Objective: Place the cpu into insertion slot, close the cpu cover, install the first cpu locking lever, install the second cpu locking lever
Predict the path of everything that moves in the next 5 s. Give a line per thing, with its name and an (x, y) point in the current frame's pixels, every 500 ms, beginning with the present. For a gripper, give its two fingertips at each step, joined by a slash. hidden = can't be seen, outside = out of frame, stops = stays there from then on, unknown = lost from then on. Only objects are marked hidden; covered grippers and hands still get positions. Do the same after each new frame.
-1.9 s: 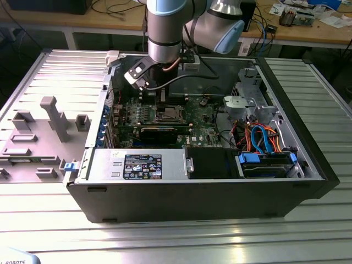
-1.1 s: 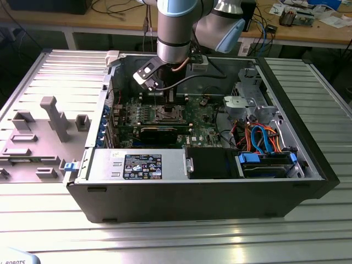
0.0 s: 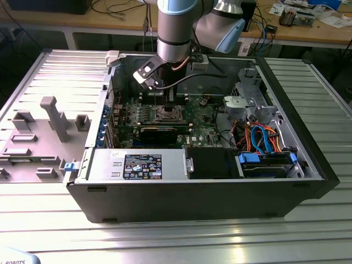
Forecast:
gripper: (168, 110)/(168, 110) (168, 109)/(168, 109) (168, 109)/(168, 109) (168, 109)/(168, 109) (168, 109)/(168, 109) (168, 108)/(168, 108) (168, 105)/(168, 105) (169, 103)/(169, 103) (169, 100)/(169, 100) (169, 97)/(169, 97) (169, 95)/(169, 95)

